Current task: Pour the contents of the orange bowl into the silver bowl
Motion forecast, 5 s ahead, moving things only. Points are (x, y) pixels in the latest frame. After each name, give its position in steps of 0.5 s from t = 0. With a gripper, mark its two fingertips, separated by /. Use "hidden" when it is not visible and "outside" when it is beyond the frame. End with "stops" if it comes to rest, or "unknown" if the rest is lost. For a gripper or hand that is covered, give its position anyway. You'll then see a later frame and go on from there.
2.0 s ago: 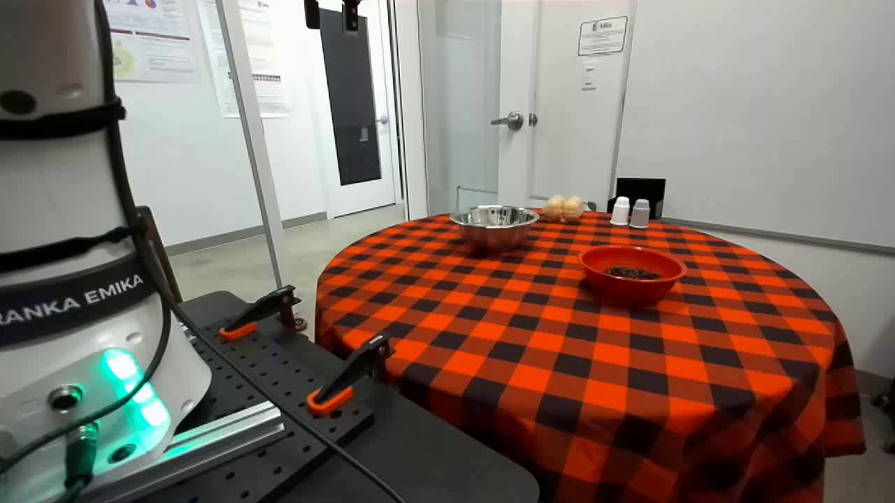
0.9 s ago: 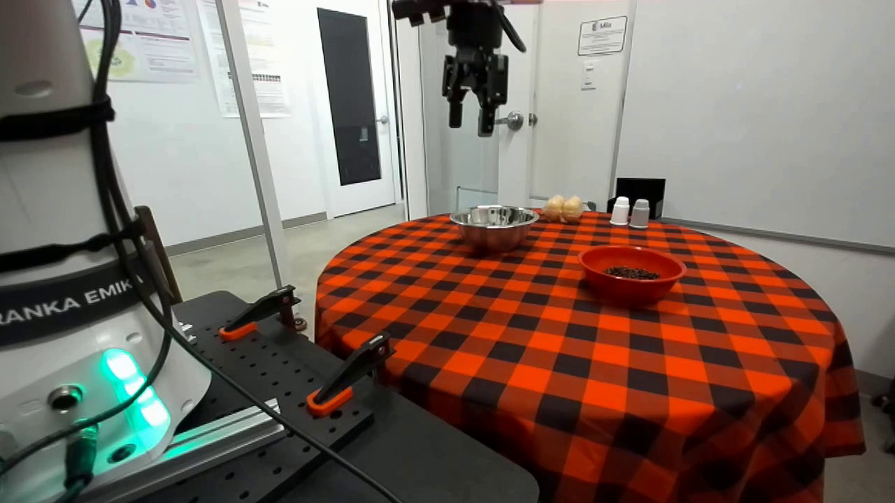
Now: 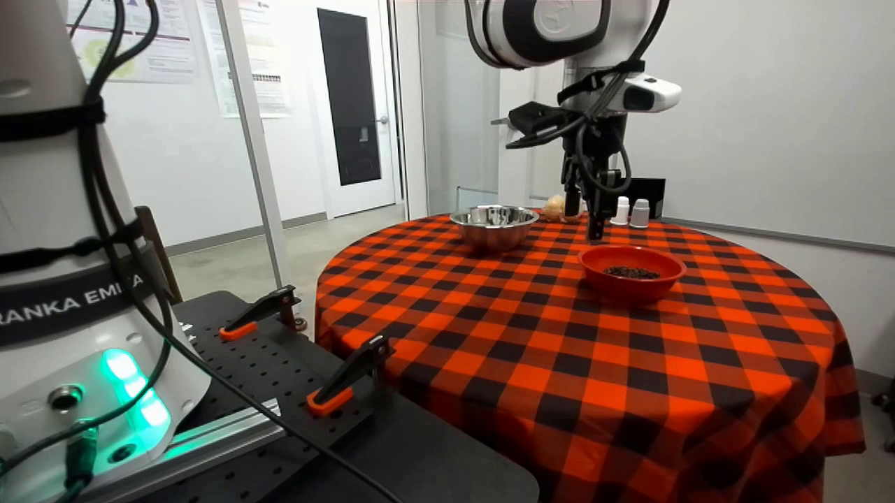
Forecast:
orange bowl: (632, 275) (632, 275) (632, 275) (636, 274) (640, 272) (643, 268) (638, 251) (612, 229) (561, 199) (535, 185) (522, 182)
gripper: (594, 242)/(572, 218) (627, 288)/(607, 261) (649, 314)/(633, 281) (665, 322)/(652, 289) (670, 320)/(659, 296) (659, 300)/(657, 296) (647, 280)/(646, 278) (634, 249)/(633, 247) (583, 210)/(581, 209) (566, 187)/(564, 186) (549, 165)/(547, 166)

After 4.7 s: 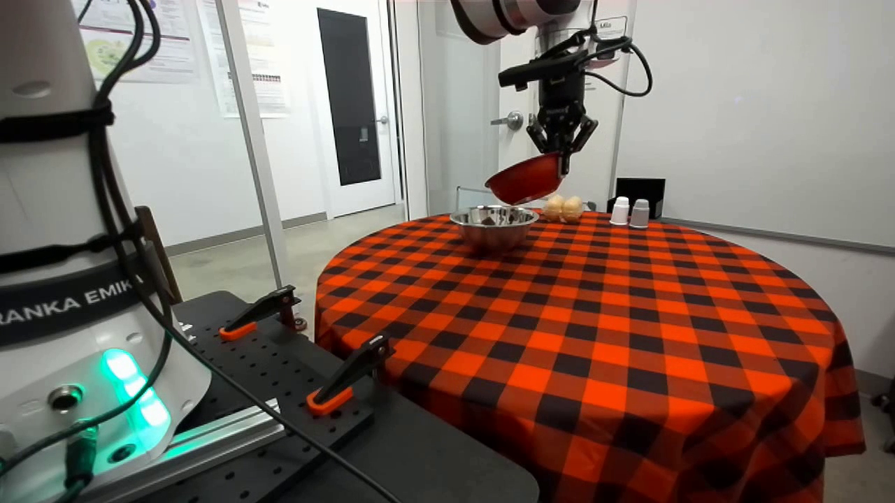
orange bowl: (526, 180) (520, 182) (513, 184) (513, 175) (522, 163) (514, 156) (507, 151) (504, 149) (502, 148) (503, 147) (510, 150)
gripper: (562, 179)/(560, 179) (546, 165)/(543, 165) (544, 171)/(542, 172) (537, 156)/(535, 158) (542, 135)/(541, 137) (531, 124)/(530, 127) (521, 118)/(520, 120) (517, 115)/(517, 117) (514, 113)/(513, 116) (514, 110)/(514, 113) (526, 113)/(525, 116)

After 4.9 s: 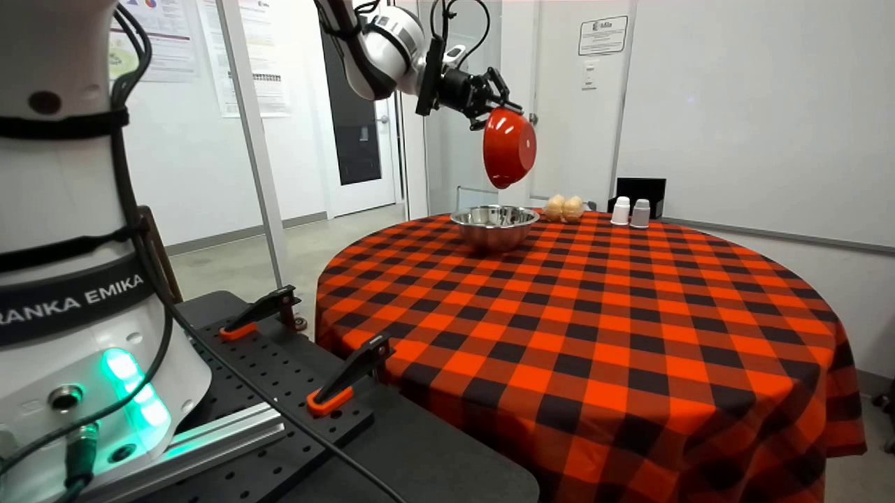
orange bowl: (509, 148) (514, 161) (524, 175) (539, 190) (554, 209) (569, 231) (584, 249) (586, 274) stops
gripper: (523, 112)/(522, 115) (540, 132)/(539, 134) (561, 162)/(558, 164) (583, 196)/(580, 196) (582, 228)/(580, 227) (587, 259)/(586, 256) (611, 278)/(609, 276) (618, 300)/(614, 297) (624, 295)/(597, 273) (597, 223)/(550, 198) (494, 120)/(459, 99)

